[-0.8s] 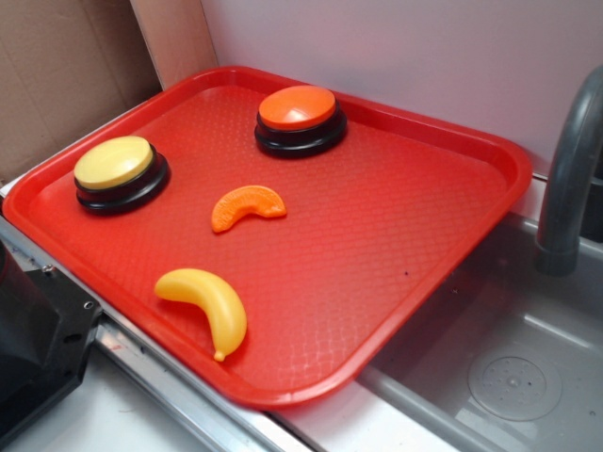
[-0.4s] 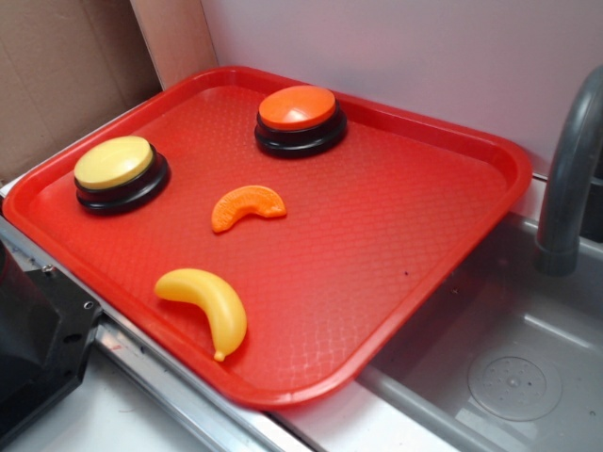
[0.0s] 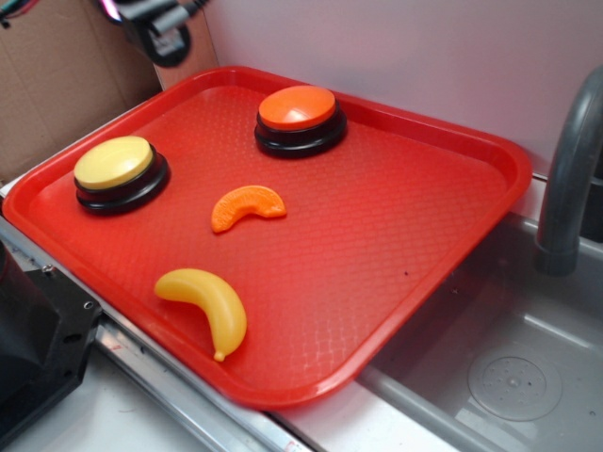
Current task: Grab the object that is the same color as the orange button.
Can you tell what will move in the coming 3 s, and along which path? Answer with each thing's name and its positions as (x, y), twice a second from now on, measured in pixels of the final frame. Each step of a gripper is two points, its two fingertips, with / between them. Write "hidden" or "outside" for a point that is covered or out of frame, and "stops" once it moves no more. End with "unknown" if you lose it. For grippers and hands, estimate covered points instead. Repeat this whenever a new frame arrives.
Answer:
orange toy fruit slice: (247, 204) (247, 204) (247, 204) (248, 207) (246, 202) (244, 163) (243, 127)
robot's right gripper: (143, 31)/(179, 60) (242, 128)/(265, 168) (239, 181)/(256, 224) (250, 196)/(266, 236) (251, 202)/(261, 225) (250, 198)/(259, 220) (236, 92)/(252, 112)

